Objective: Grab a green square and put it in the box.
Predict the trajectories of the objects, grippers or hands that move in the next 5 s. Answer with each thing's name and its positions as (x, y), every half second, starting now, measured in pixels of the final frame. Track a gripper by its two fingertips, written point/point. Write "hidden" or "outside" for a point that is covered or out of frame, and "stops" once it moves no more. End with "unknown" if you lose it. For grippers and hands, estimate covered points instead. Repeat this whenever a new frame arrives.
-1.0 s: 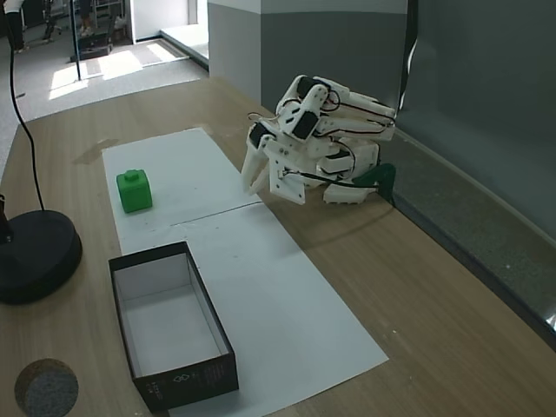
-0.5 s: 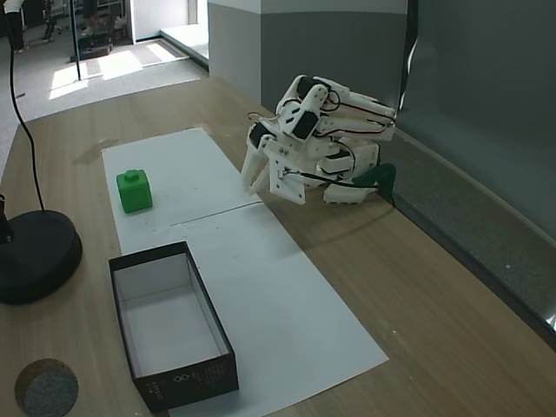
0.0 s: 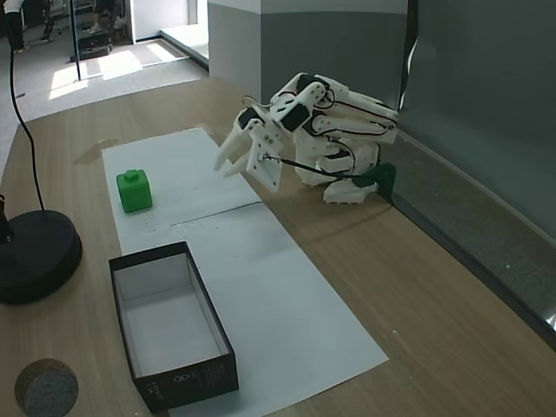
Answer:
green cube block: (134, 191) (134, 191) (134, 191) (134, 191) (138, 183) (158, 142) (179, 101) (169, 195) (162, 275) (167, 296) (166, 296)
gripper: (221, 174)/(217, 170) (191, 101)/(167, 67) (156, 146)/(115, 136) (144, 174)/(106, 170) (152, 192)/(116, 192) (142, 184)/(124, 184) (183, 112)/(165, 99) (166, 236)/(147, 238) (169, 269)/(138, 276) (179, 223)/(174, 224) (234, 4)/(234, 4)

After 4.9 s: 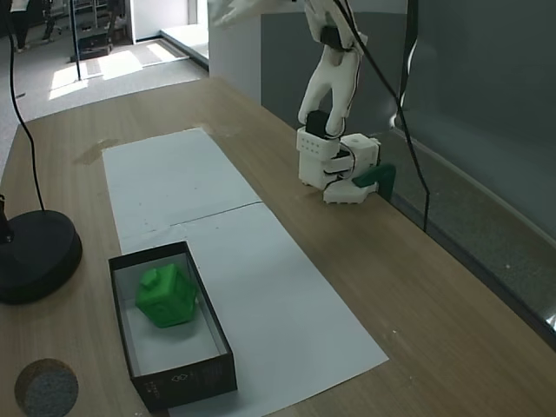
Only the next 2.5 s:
gripper: (215, 19)/(215, 19) (265, 36)/(265, 36) (223, 99)/(223, 99) (223, 178)/(223, 178) (248, 194)/(248, 194) unknown

